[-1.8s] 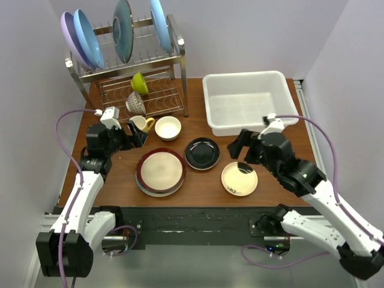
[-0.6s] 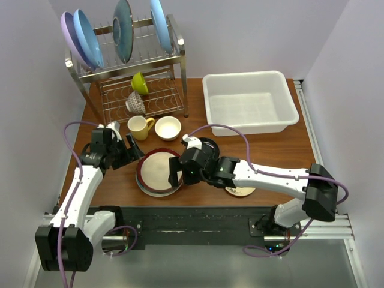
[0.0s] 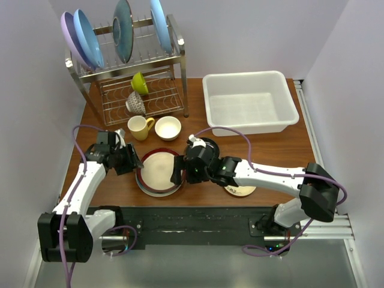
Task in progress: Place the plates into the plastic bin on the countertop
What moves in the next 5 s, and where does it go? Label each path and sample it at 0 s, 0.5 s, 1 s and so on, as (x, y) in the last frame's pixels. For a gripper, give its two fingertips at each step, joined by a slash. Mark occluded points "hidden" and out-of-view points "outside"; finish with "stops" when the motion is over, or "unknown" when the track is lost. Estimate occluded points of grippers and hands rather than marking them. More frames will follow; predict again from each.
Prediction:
cream plate with dark red rim: (161, 170) (161, 170) (162, 170) (162, 170) (162, 170) (163, 170) (163, 169) (163, 169) (167, 170) (172, 171) (173, 171)
robot's left gripper: (133, 170)/(143, 166) (137, 171)/(144, 168) (139, 169)/(145, 167) (140, 169)/(146, 167) (137, 169)/(144, 166) (138, 170)/(144, 168) (138, 170)/(144, 168) (144, 164)/(149, 163) (140, 165)/(146, 164) (144, 166)/(147, 165) (152, 172)/(152, 172)
robot's right gripper: (172, 179)/(191, 177) (174, 177)/(193, 176) (170, 175)/(187, 173) (170, 178)/(187, 176) (173, 176)/(187, 175) (181, 173)/(187, 173) (186, 171)/(186, 171) (186, 170)/(187, 170) (190, 168)/(191, 168) (195, 167)/(196, 167) (197, 167)/(197, 167)

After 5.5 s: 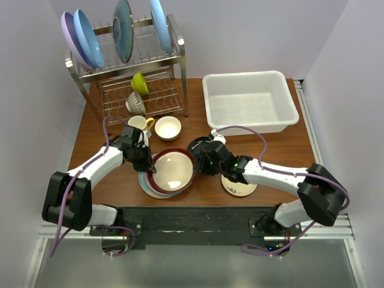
cream plate with dark red rim: (172, 171) (171, 171) (177, 170) (184, 169) (188, 169) (190, 168) (193, 166) (193, 162) (193, 164) (199, 166) (202, 158)
robot's left gripper: (155, 171)/(155, 171) (156, 170)/(156, 170) (155, 167)/(160, 167) (158, 164)/(165, 163) (167, 171)/(171, 170) (170, 168)/(170, 168) (172, 164)/(172, 164) (173, 161)/(173, 161) (169, 159)/(176, 159) (164, 150)/(176, 151) (162, 150)/(176, 152)
robot's right gripper: (194, 168)/(199, 168) (191, 169)/(193, 169) (197, 167)/(197, 167) (209, 167)/(209, 167) (208, 168)/(209, 168) (210, 169)/(212, 169) (207, 167)/(213, 168) (207, 164)/(208, 164) (207, 163)/(209, 164) (215, 164)/(217, 164) (218, 160)/(221, 160)

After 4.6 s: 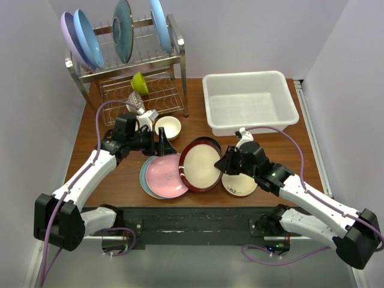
cream plate with dark red rim: (201, 166) (203, 156) (206, 141) (219, 116) (227, 99) (235, 94) (234, 100) (232, 108) (232, 111) stops
robot's left gripper: (163, 151)/(176, 151) (162, 150)/(176, 152) (162, 153)/(175, 155) (162, 154)/(175, 155) (162, 155)/(176, 156) (163, 155)/(176, 156) (163, 156)/(177, 157) (163, 156)/(177, 157) (163, 158)/(176, 159) stops
robot's right gripper: (216, 164)/(218, 164) (218, 154)/(221, 154) (221, 139)/(224, 140) (235, 116)/(237, 117) (241, 101)/(243, 102) (249, 96)/(251, 98) (247, 102)/(249, 104) (244, 112)/(246, 114) (244, 110)/(247, 114) (246, 109)/(254, 115) (251, 92)/(264, 100)

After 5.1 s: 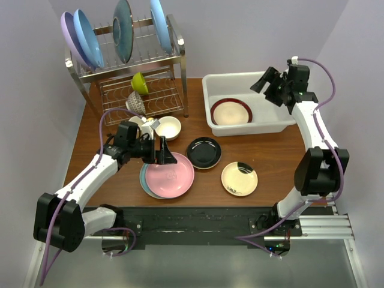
robot's left gripper: (163, 160)/(176, 161) (162, 159)/(176, 160) (160, 159)/(175, 159) (159, 159)/(173, 158) (151, 161)/(166, 157) (144, 166)/(159, 161) (145, 172)/(160, 167) (146, 171)/(160, 166) (149, 173)/(161, 170) (154, 175)/(161, 173) (155, 174)/(162, 173)
robot's right gripper: (252, 88)/(266, 97) (249, 91)/(264, 99) (231, 110)/(247, 115) (216, 136)/(231, 139) (204, 155)/(219, 156) (196, 165)/(211, 166) (191, 168)/(206, 168) (190, 168)/(205, 168) (190, 170)/(205, 171) (189, 173)/(202, 174) (187, 174)/(199, 176)

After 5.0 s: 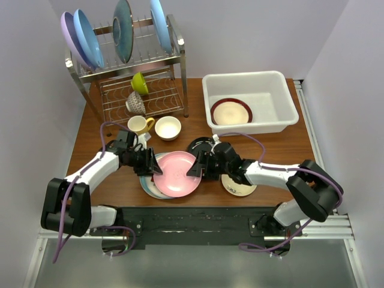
pink plate: (177, 174) (178, 175) (177, 175) (180, 175) (187, 172) (194, 166) (207, 140) (215, 121) (224, 109) (230, 103) (231, 102)
robot's left gripper: (155, 174)/(162, 173) (156, 176)/(163, 174) (155, 175)/(165, 173) (153, 171)/(167, 168) (153, 165)/(168, 162) (154, 162)/(168, 160) (154, 163)/(169, 161) (154, 165)/(169, 163) stops
robot's right gripper: (187, 174)/(199, 176) (190, 177)/(193, 177) (192, 177)/(193, 177) (194, 176)/(196, 177) (202, 175)/(204, 175) (210, 168)/(212, 168) (221, 145)/(224, 145) (228, 126)/(230, 127) (238, 113)/(240, 114) (243, 107)/(245, 109) (243, 108)/(245, 110)

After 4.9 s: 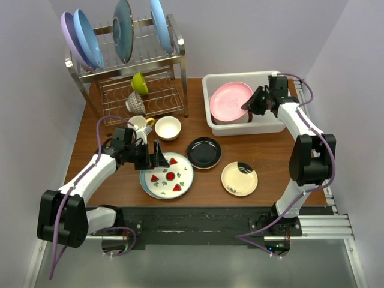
pink plate: (232, 101) (231, 107) (230, 109) (231, 110) stops
robot's left gripper: (154, 167)/(169, 165) (154, 167)/(169, 165) (154, 167)/(169, 165) (154, 168)/(169, 166) (155, 168)/(169, 166) (155, 168)/(169, 166) (155, 168)/(169, 166) (155, 168)/(169, 166) (151, 169)/(167, 167) (147, 171)/(163, 168) (143, 173)/(160, 169)
robot's right gripper: (243, 107)/(245, 109) (242, 114)/(243, 115) (240, 113)/(243, 115) (237, 113)/(246, 118) (239, 113)/(250, 118) (241, 108)/(253, 113) (243, 101)/(258, 106) (245, 92)/(261, 97) (217, 114)/(234, 115) (204, 140)/(220, 140) (194, 156)/(210, 155)

